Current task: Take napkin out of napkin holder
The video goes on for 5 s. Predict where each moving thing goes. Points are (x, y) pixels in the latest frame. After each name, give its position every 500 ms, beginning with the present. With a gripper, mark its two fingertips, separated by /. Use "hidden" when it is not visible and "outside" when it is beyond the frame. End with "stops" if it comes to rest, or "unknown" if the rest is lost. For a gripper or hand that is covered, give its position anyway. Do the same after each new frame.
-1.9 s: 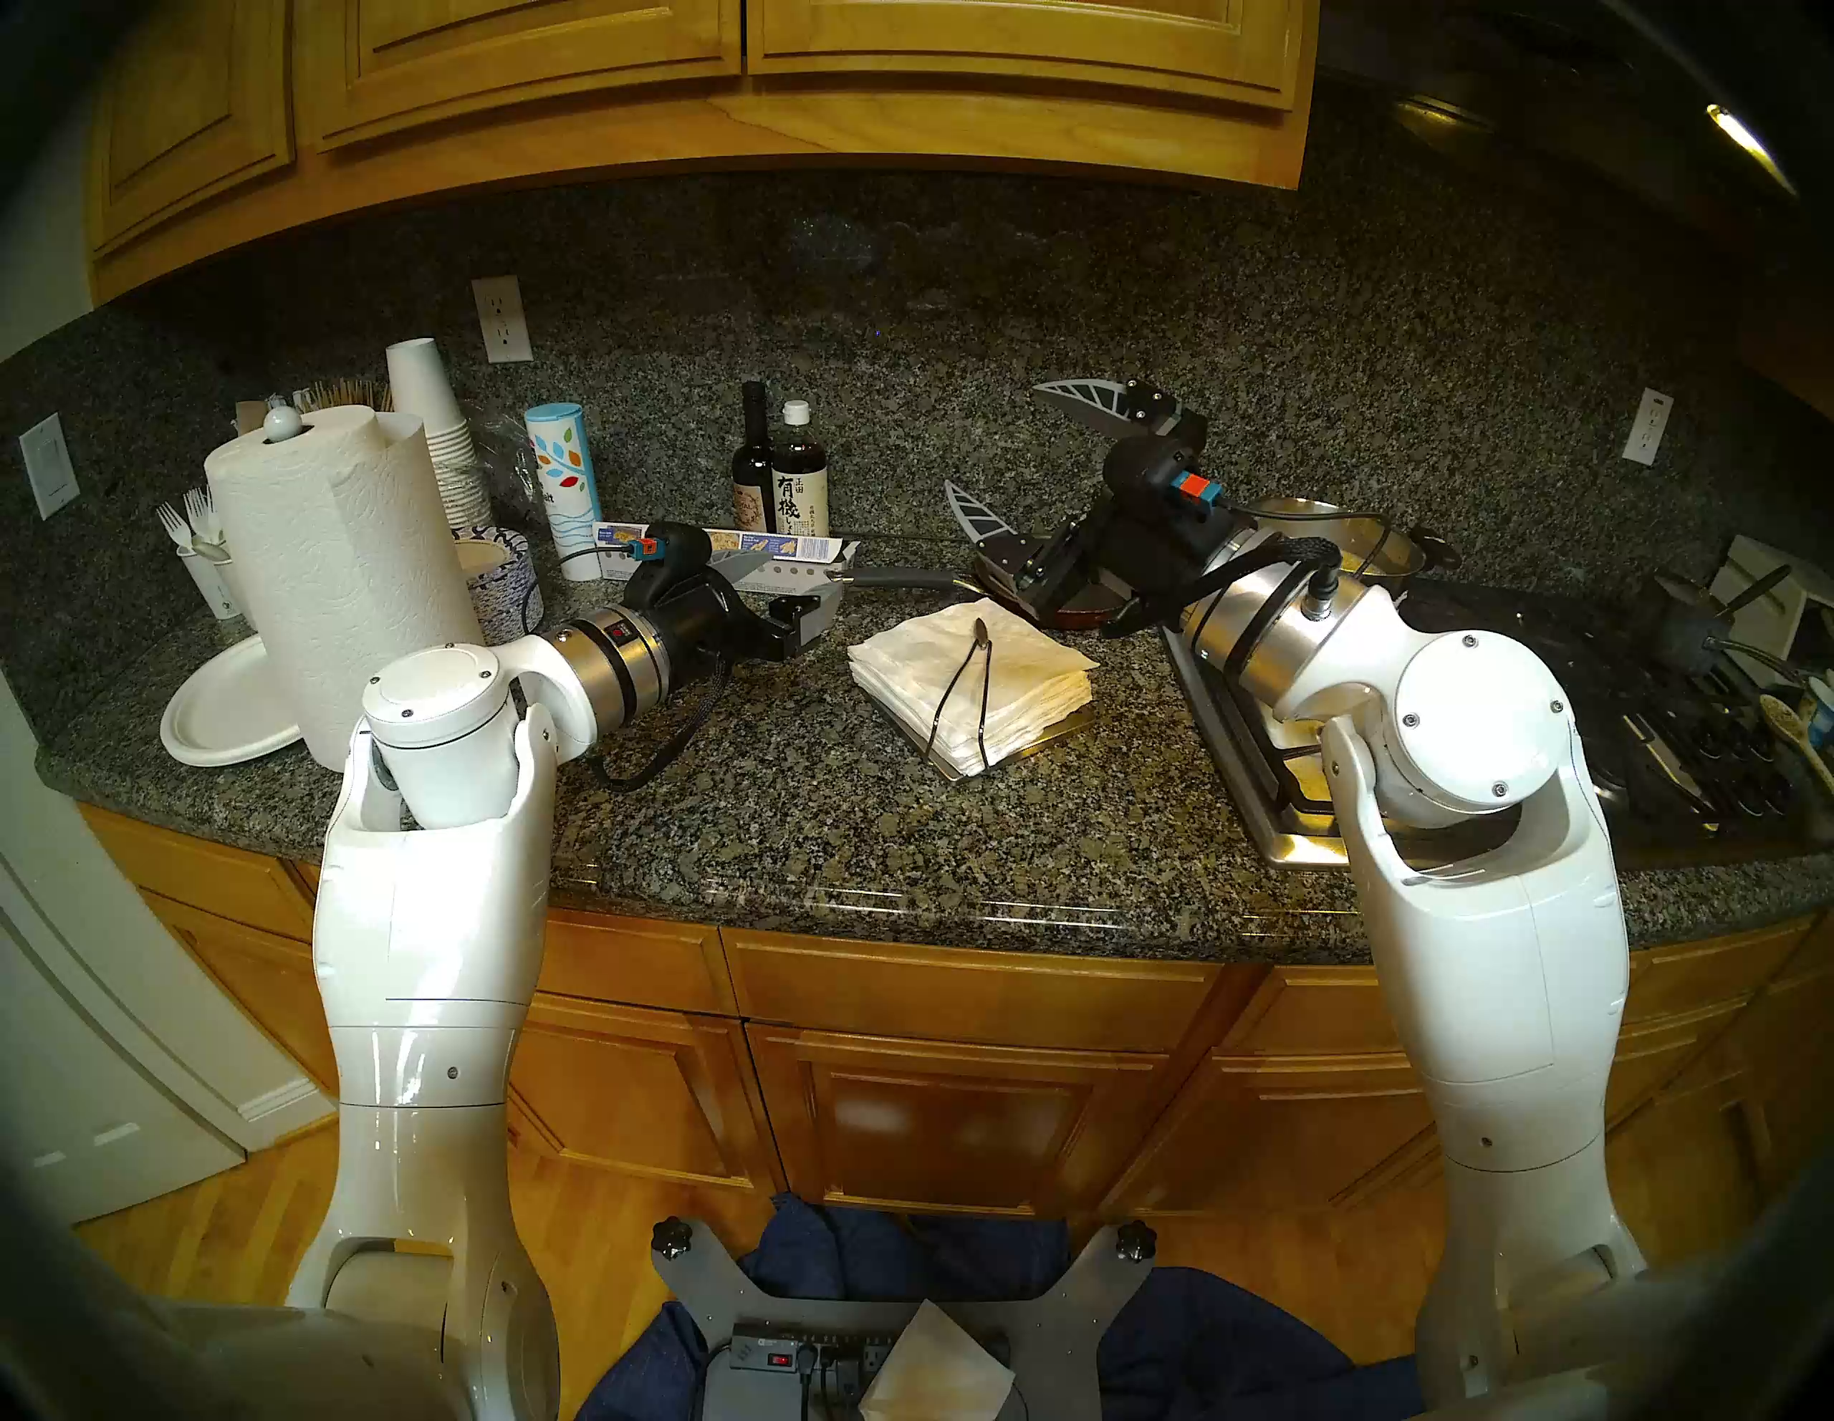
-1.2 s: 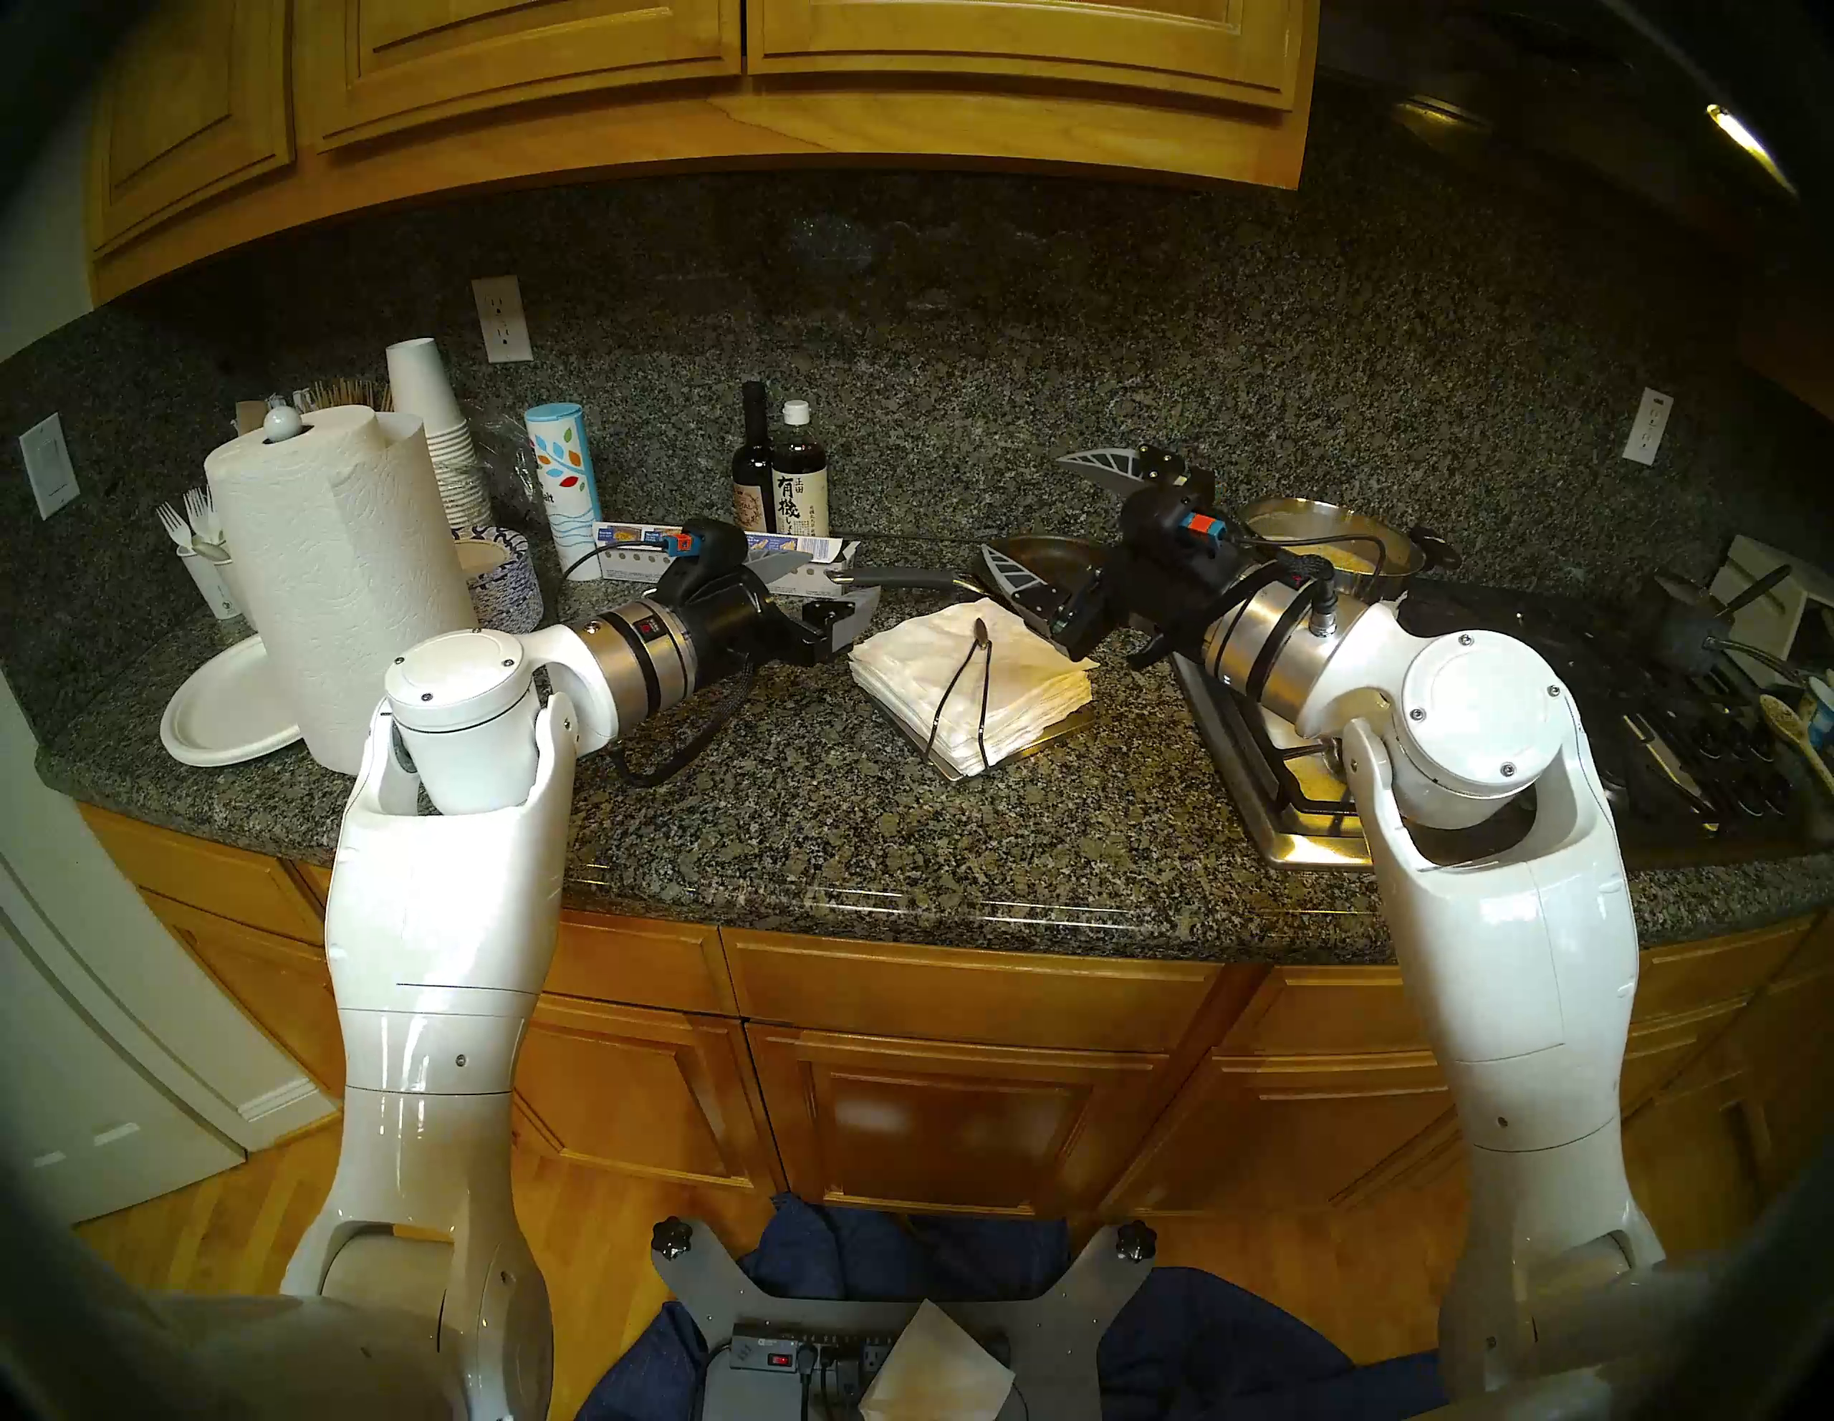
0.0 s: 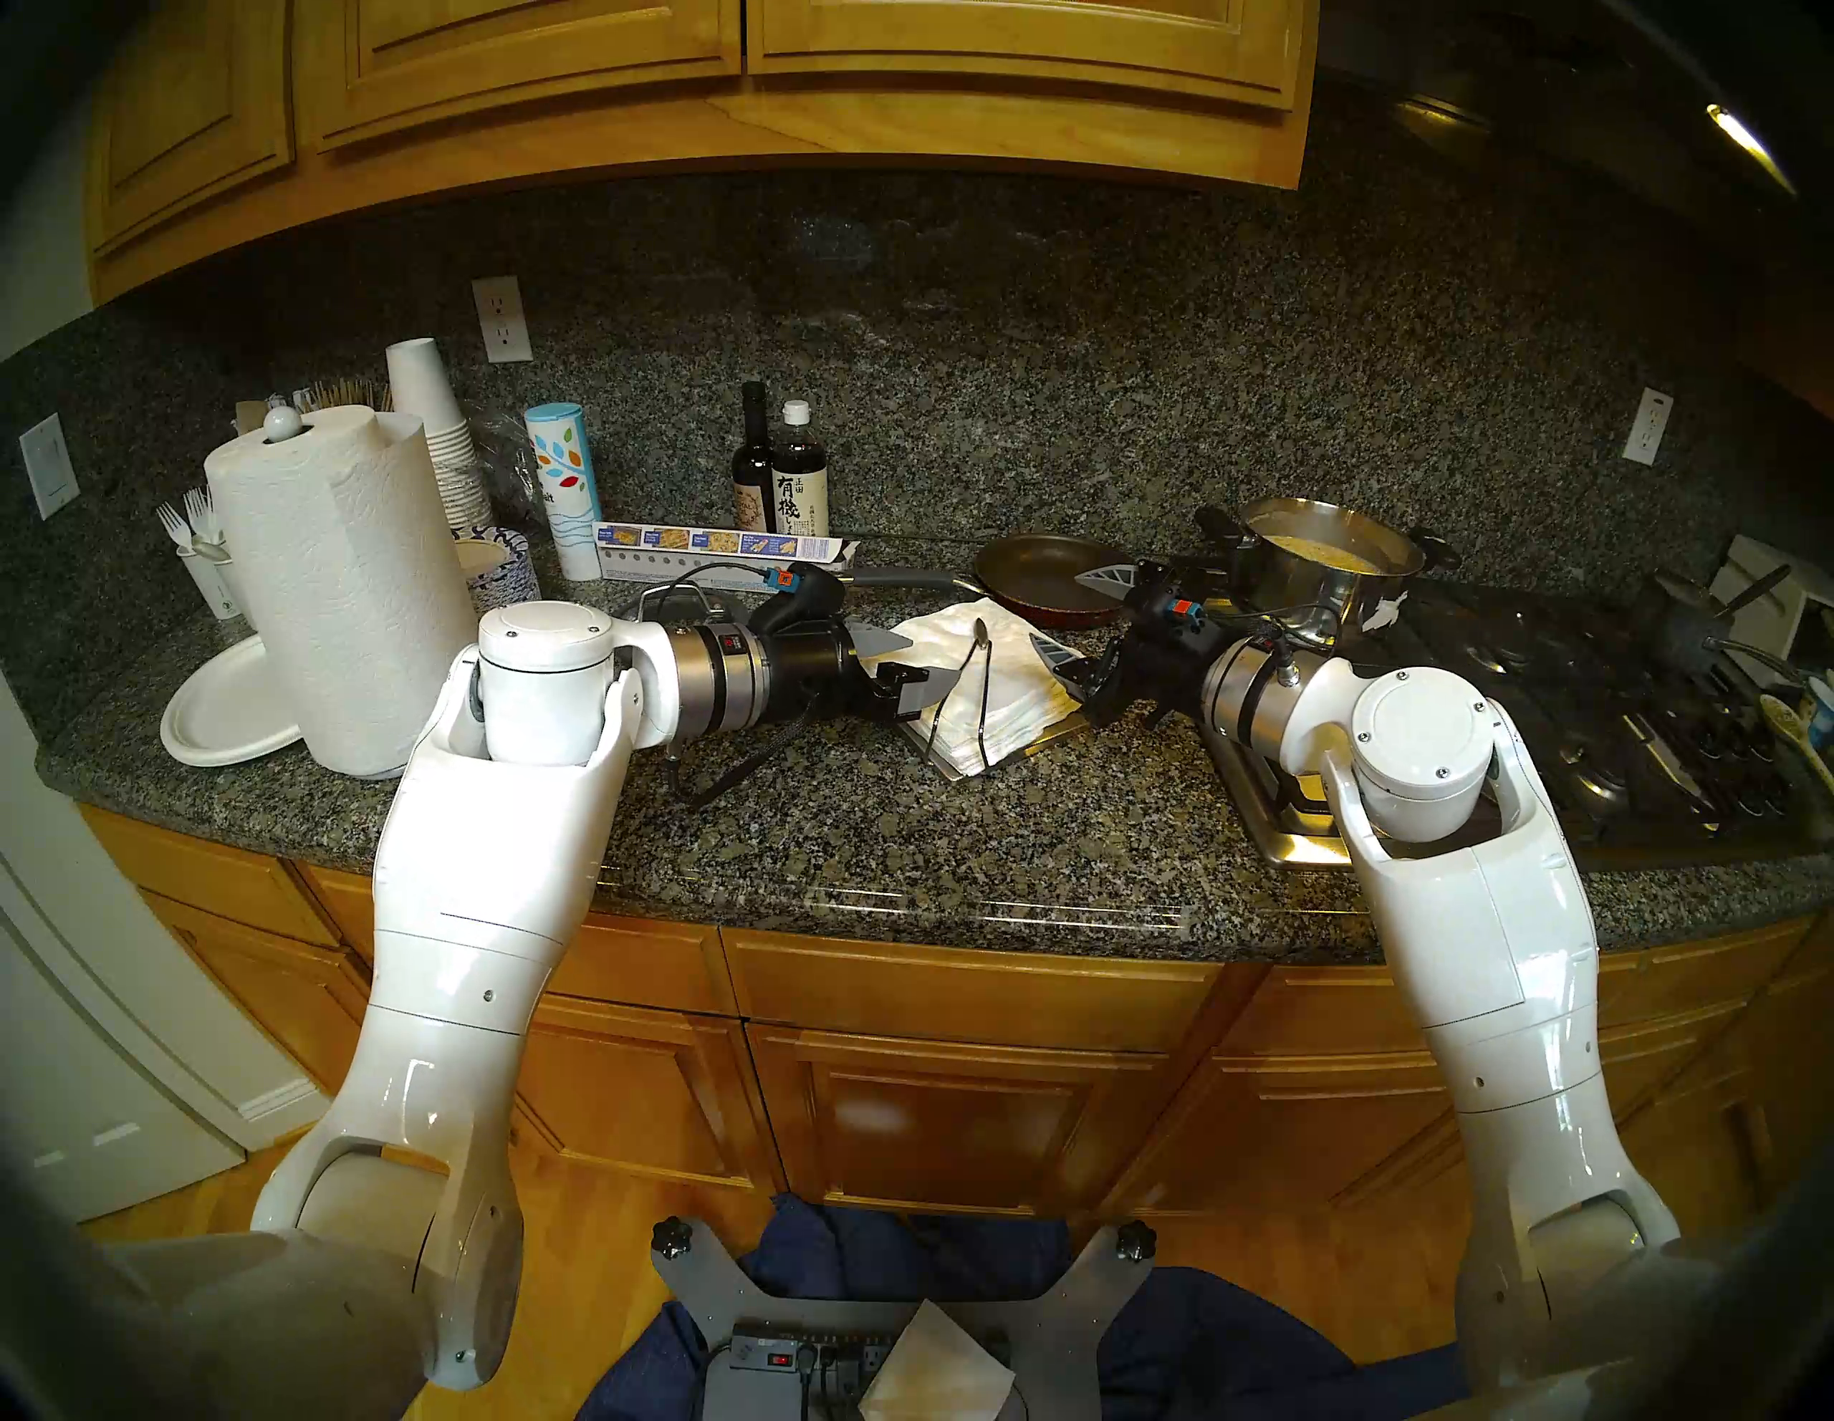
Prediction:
robot's left gripper: (872, 638)/(926, 676) (887, 654)/(930, 686) (888, 642)/(917, 661) (911, 646)/(940, 665) (921, 651)/(948, 669) (922, 651)/(941, 664) (905, 641)/(933, 658) (908, 628)/(931, 639) (920, 643)/(944, 651) (927, 667)/(951, 677) (935, 663)/(947, 667)

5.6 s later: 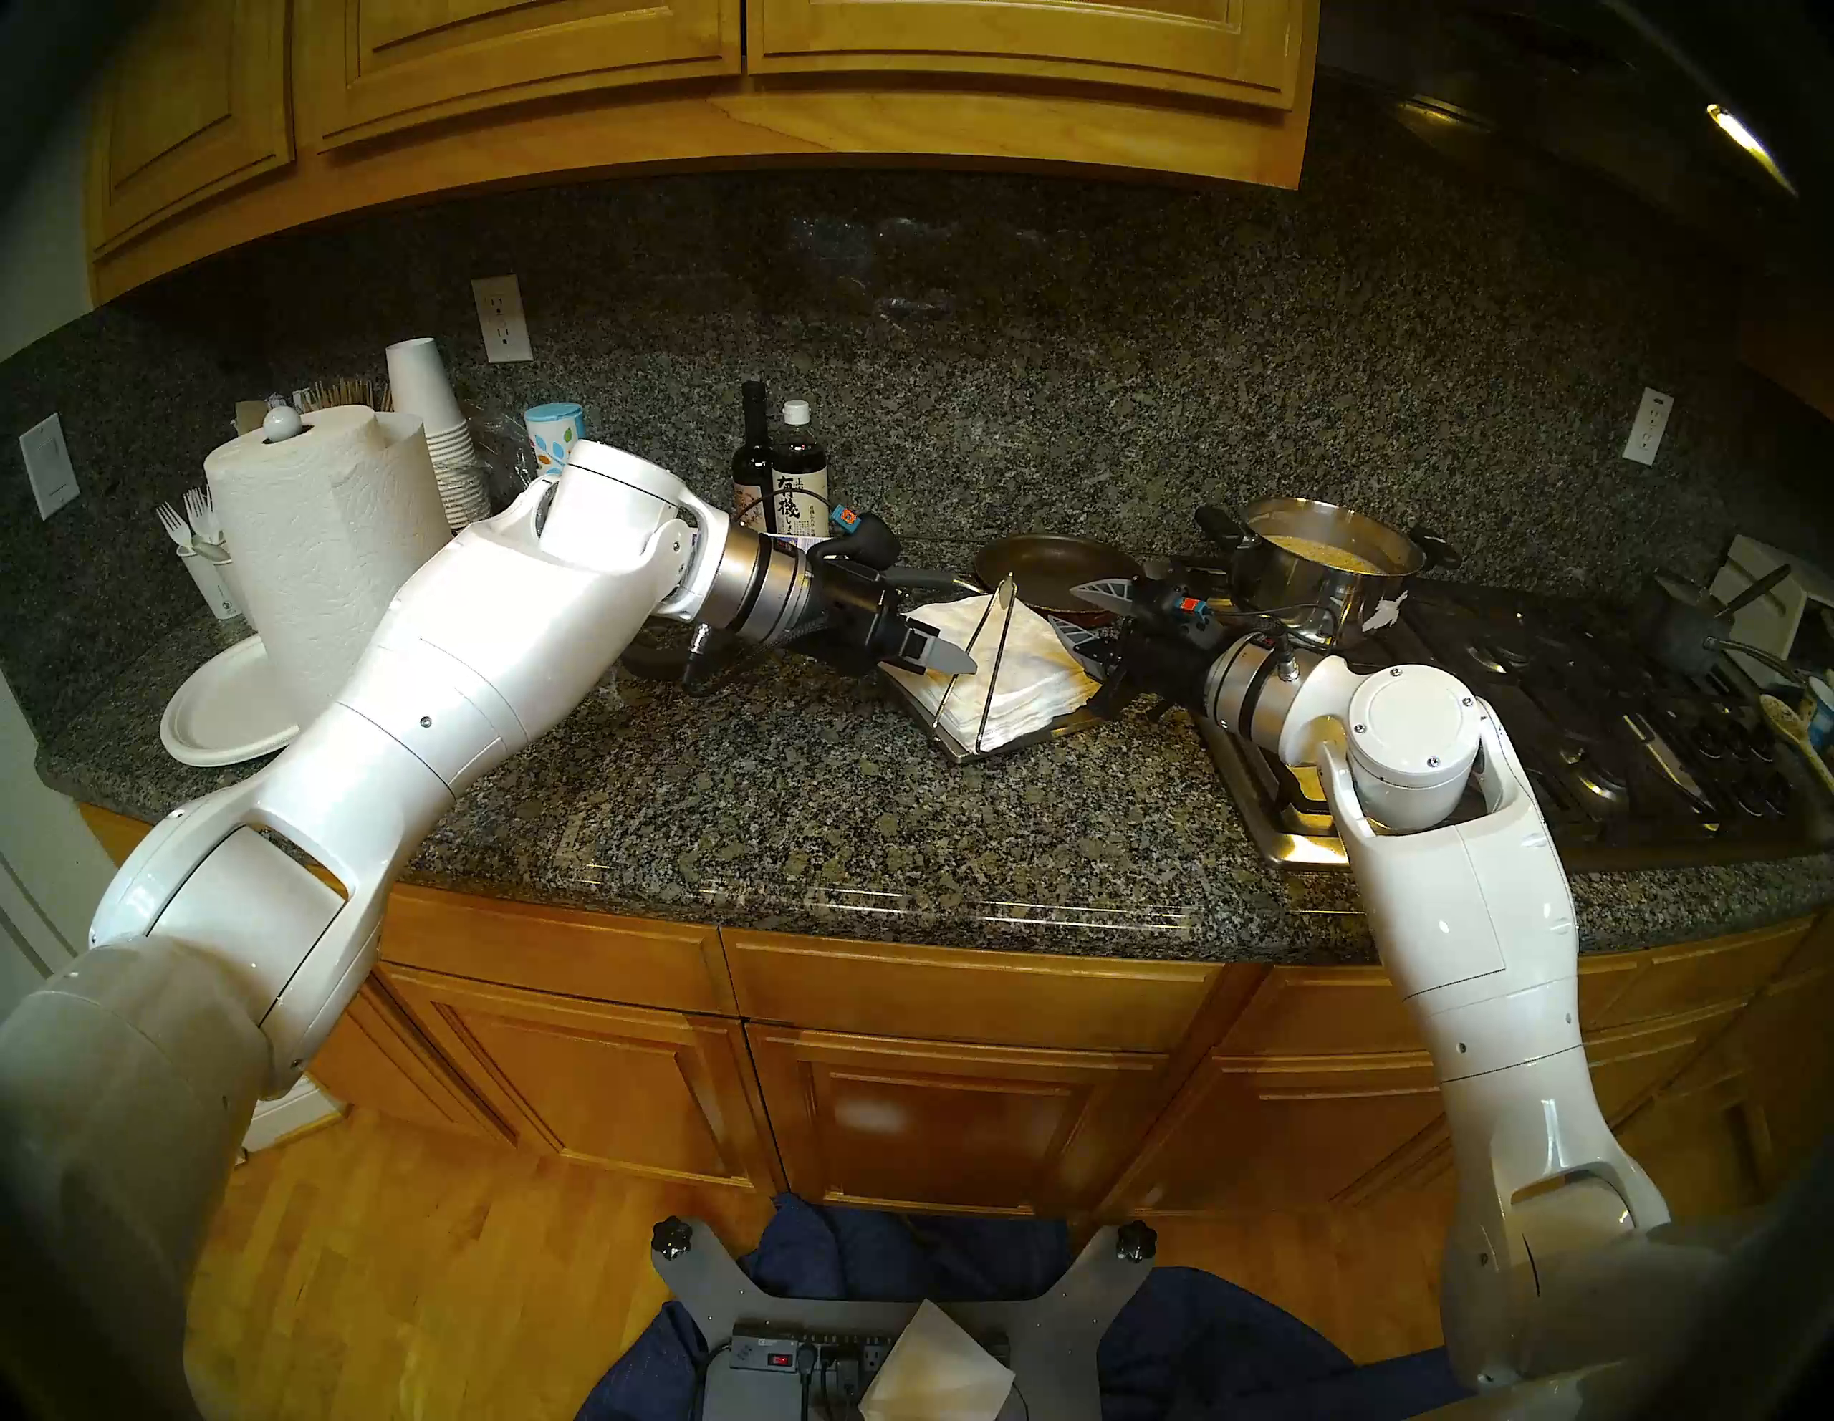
robot's left gripper: (939, 648)/(942, 649) (917, 656)/(920, 657) (897, 679)/(899, 680) (893, 702)/(895, 704) (892, 721)/(894, 723) (881, 735)/(885, 742) (871, 702)/(895, 748) (842, 668)/(871, 726) (797, 644)/(831, 692) (766, 606)/(808, 646) (764, 602)/(809, 638)
robot's right gripper: (1108, 603)/(1083, 633) (1083, 590)/(1057, 624) (1072, 570)/(1042, 610) (1075, 558)/(1041, 604) (1082, 527)/(1044, 583) (1055, 528)/(1019, 590) (1040, 533)/(1008, 604) (1031, 554)/(1003, 632) (1054, 620)/(1031, 690) (1045, 645)/(1029, 709) (1042, 671)/(1030, 734)

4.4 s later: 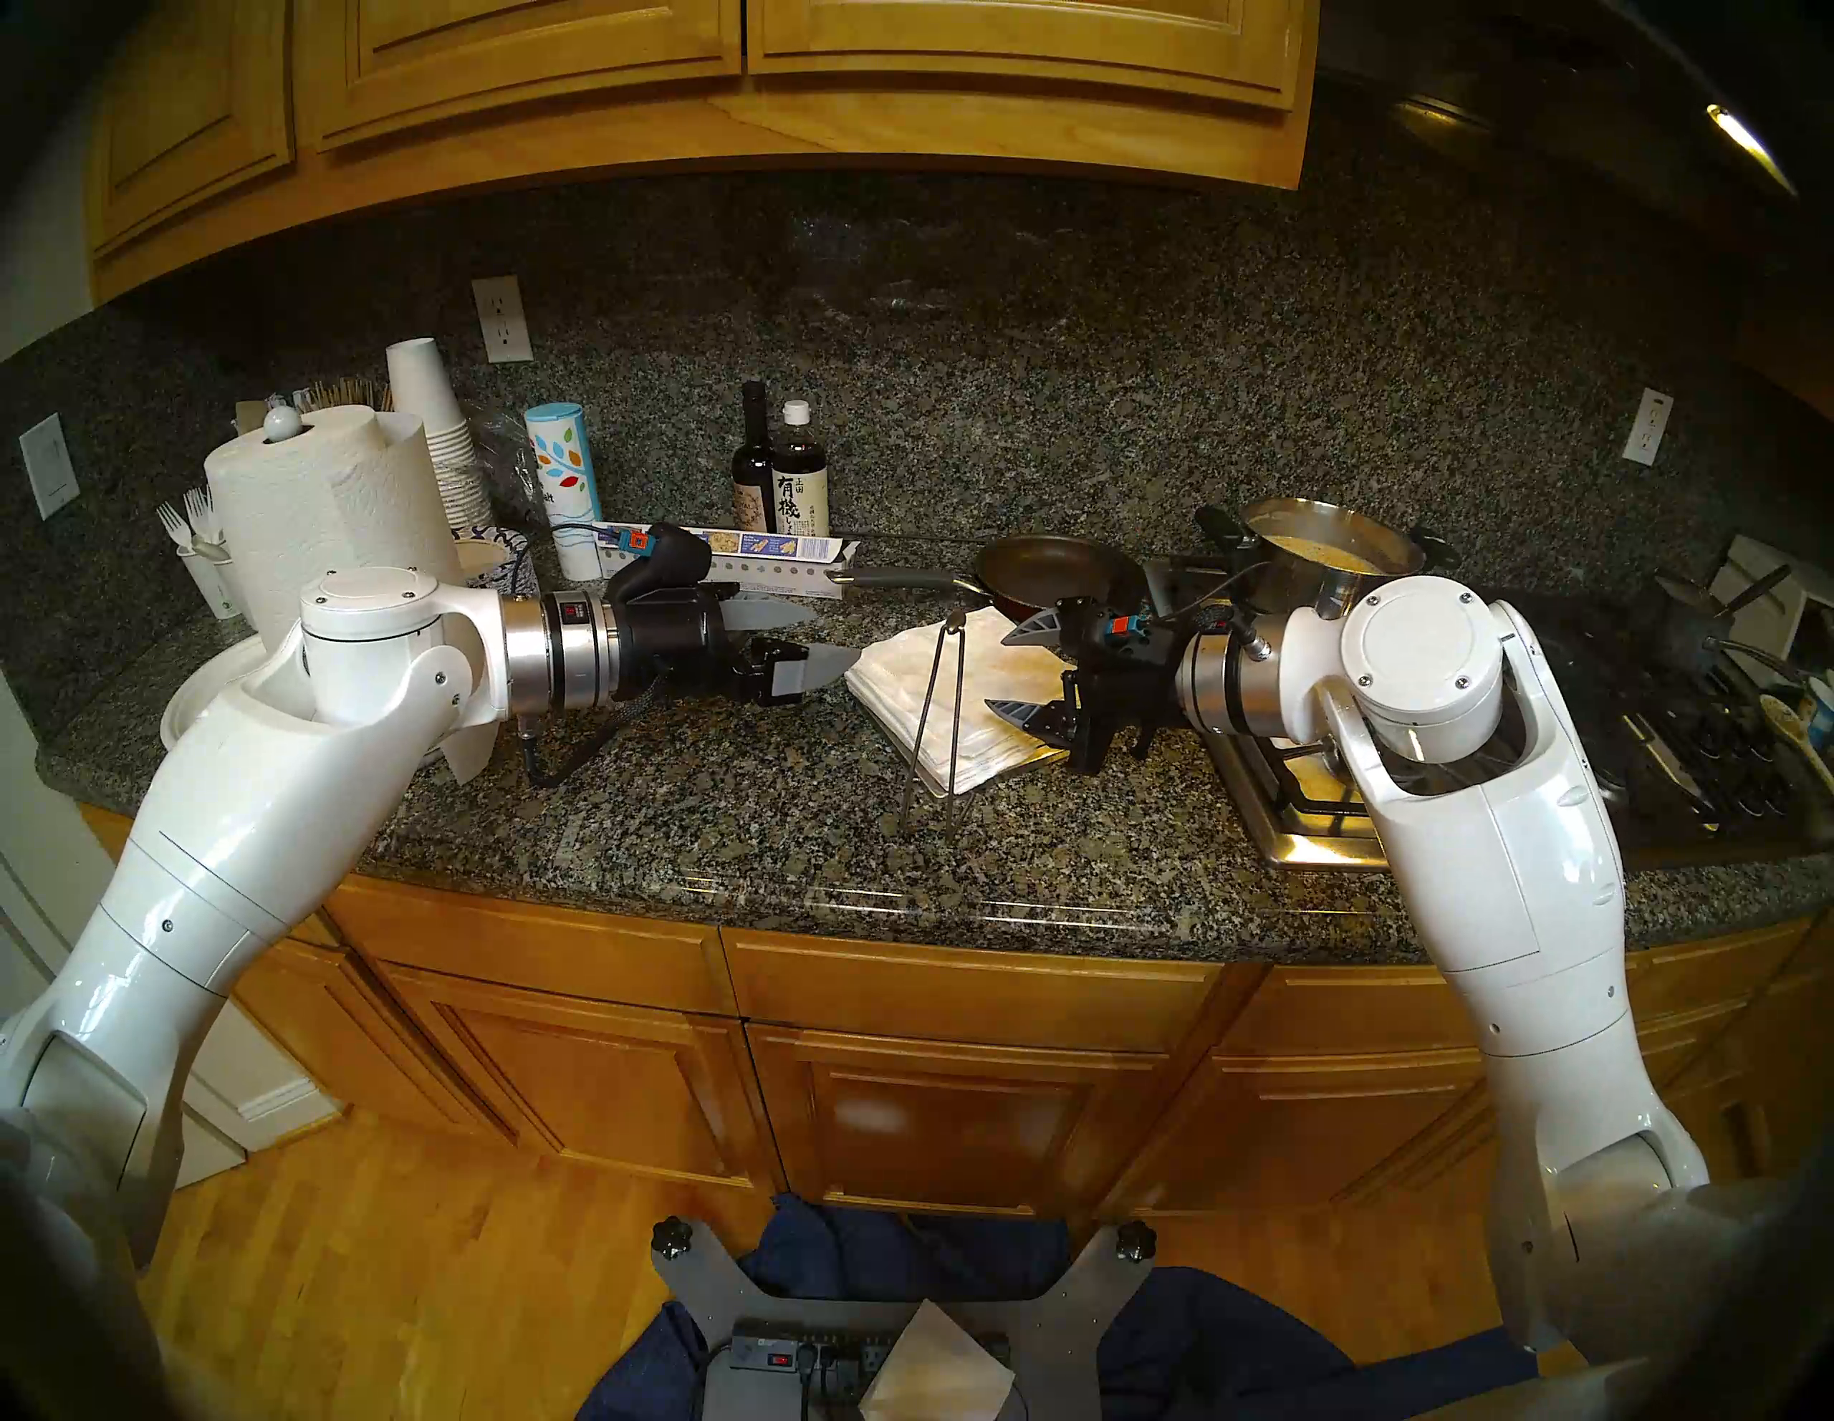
white paper napkin: (969, 679) (969, 679) (969, 679) (969, 679) (969, 679) (969, 679) (974, 672) (1041, 645) (1138, 659) (1203, 703) (1224, 713)
robot's right gripper: (1046, 640)/(1029, 705) (1042, 666)/(1030, 730) (1036, 688)/(1026, 744) (1033, 695)/(1024, 747) (1022, 685)/(1013, 734) (1016, 687)/(1008, 732) (1017, 691)/(1013, 714) (1117, 603)/(1116, 606) (1245, 632)/(1244, 635) (1324, 692)/(1323, 694) (1352, 726)/(1351, 728)

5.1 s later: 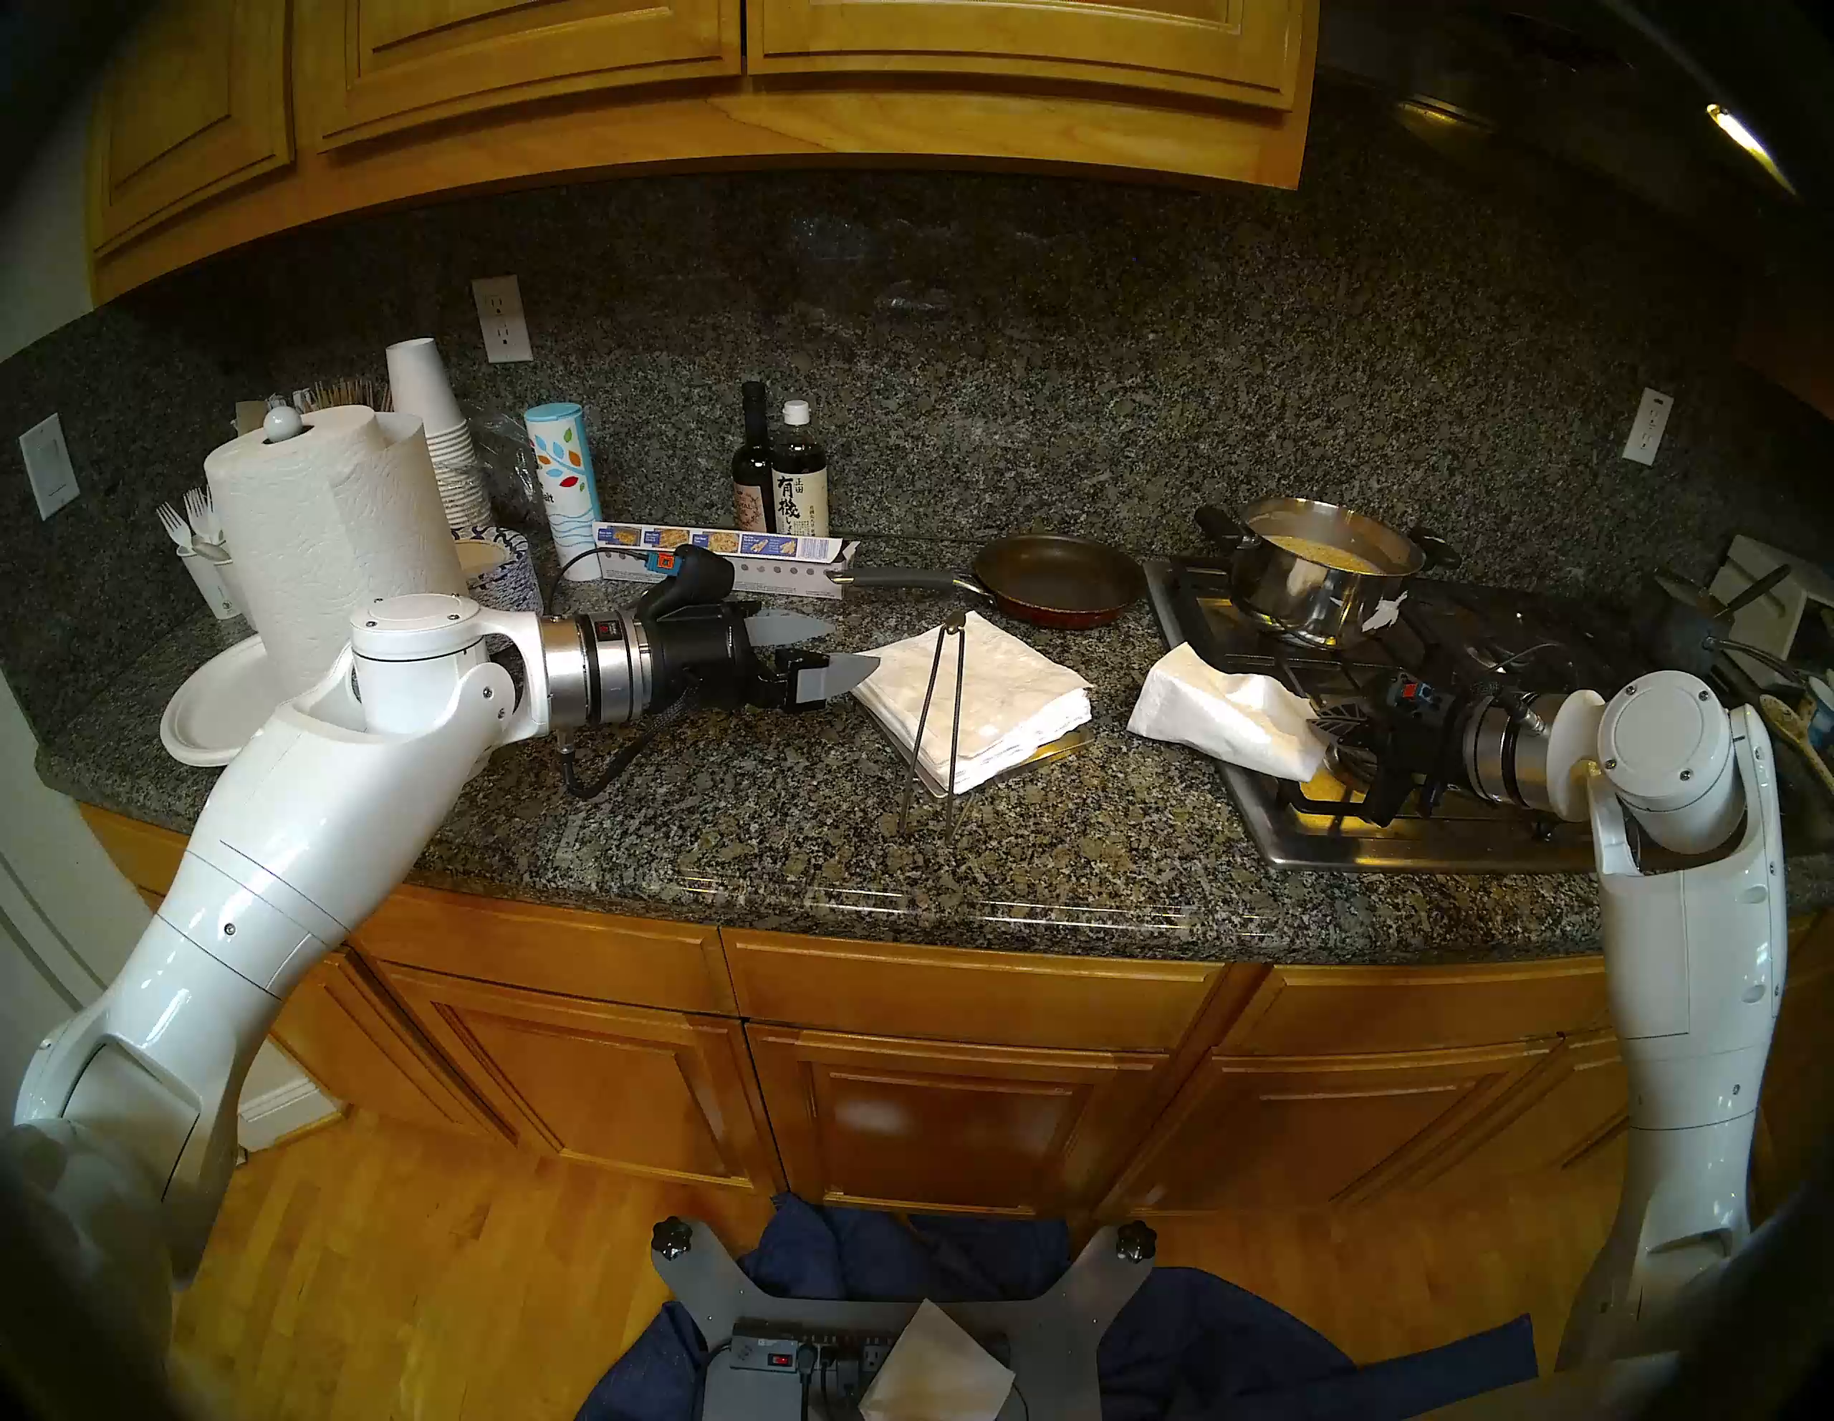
white paper napkin: (1226, 713) (1198, 748) stops
robot's left gripper: (791, 625)/(833, 661) (794, 623)/(835, 659) (796, 617)/(837, 654) (809, 625)/(846, 667) (836, 642)/(872, 681) (849, 645)/(885, 683) (853, 655)/(888, 692) (865, 673)/(885, 694) (871, 676)/(890, 695) (873, 659)/(893, 677) (896, 657)/(917, 676)
robot's right gripper: (1350, 726)/(1349, 728) (1353, 677)/(1342, 699) (1311, 617)/(1299, 641) (1160, 603)/(1150, 628) (1060, 608)/(1050, 632) (1019, 619)/(1018, 622) (1026, 632)/(1026, 635) (1002, 636)/(1002, 639) (998, 632)/(998, 635) (1015, 622)/(1015, 625) (1026, 616)/(1025, 619)

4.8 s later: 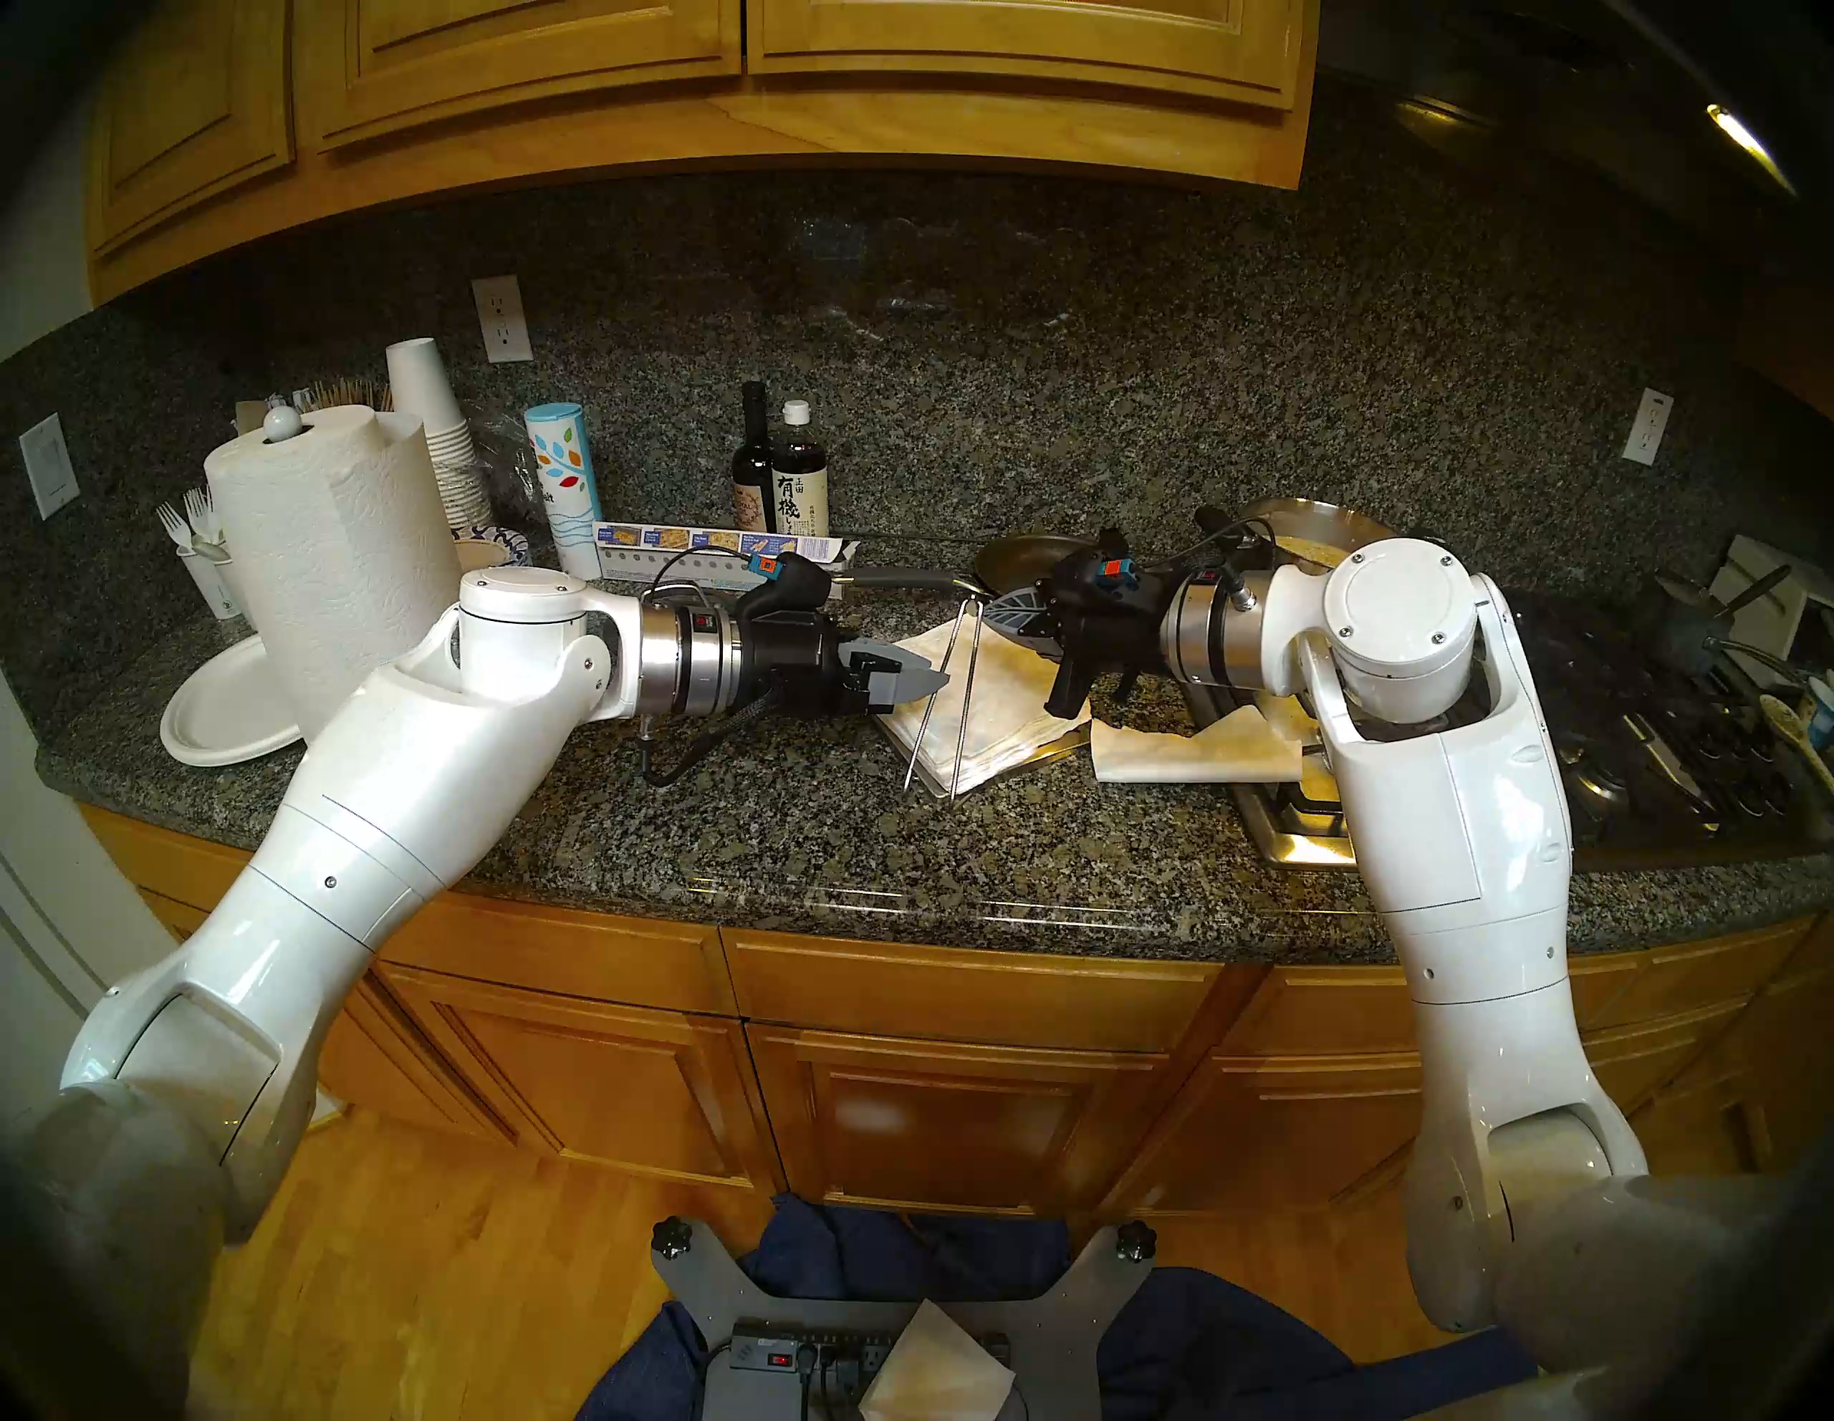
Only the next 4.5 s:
robot's left gripper: (886, 655)/(907, 673) (910, 657)/(933, 677) (925, 659)/(936, 668) (913, 639)/(944, 665) (909, 607)/(951, 648) (914, 580)/(955, 630) (882, 540)/(925, 594) (825, 522)/(875, 575) (781, 492)/(839, 545) (773, 484)/(836, 535)
robot's right gripper: (1023, 616)/(1022, 619) (1024, 623)/(1023, 625) (1017, 623)/(1016, 625) (1016, 620)/(1016, 622) (1018, 618)/(1017, 620) (1026, 620)/(1025, 622) (1057, 574)/(1056, 576) (1105, 501)/(1104, 503) (1189, 478)/(1158, 536) (1217, 489)/(1177, 552)

